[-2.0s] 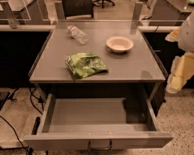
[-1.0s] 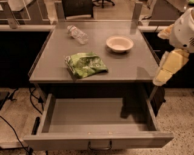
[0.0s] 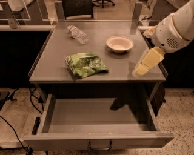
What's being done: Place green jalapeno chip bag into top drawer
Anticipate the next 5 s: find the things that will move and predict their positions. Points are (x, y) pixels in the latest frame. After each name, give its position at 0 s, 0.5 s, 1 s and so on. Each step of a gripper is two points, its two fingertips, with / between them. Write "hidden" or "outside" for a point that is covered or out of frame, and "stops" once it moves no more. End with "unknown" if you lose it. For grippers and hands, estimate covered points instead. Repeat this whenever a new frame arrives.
robot gripper with yellow fingers: (135, 75)/(144, 34) (125, 73)/(134, 33) (116, 71)/(124, 31) (108, 72)/(116, 33) (109, 74)/(117, 38) (102, 76)/(110, 41) (95, 77)/(103, 45) (91, 77)/(98, 45) (88, 77)/(93, 45) (85, 75)/(89, 47) (82, 71)/(85, 53)

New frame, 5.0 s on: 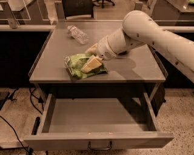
green jalapeno chip bag: (85, 65) (84, 64) (85, 62) (90, 64) (92, 65) (94, 68) (95, 77) (93, 95) (92, 114) (92, 115) (95, 114)
robot gripper with yellow fingers: (82, 71)/(85, 53) (82, 66)/(85, 55) (84, 63)/(86, 55) (88, 65)/(91, 57) (91, 66)/(93, 58) (92, 68)/(95, 60) (94, 77)/(96, 68) (91, 96)/(94, 86) (89, 114)/(92, 105) (90, 115)/(93, 106) (93, 115)/(96, 107)

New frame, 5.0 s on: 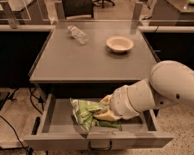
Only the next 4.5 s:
green jalapeno chip bag: (95, 114) (98, 113) (100, 111) (99, 110) (97, 110) (94, 111) (92, 111) stops
robot gripper with yellow fingers: (93, 115)/(96, 107) (97, 113)/(99, 106) (99, 112)/(101, 105) (99, 111)/(100, 105) (96, 110)/(98, 104) (93, 111)/(95, 104) (92, 112)/(94, 105) (93, 119)/(95, 100) (94, 125)/(96, 95) (94, 130)/(97, 91)

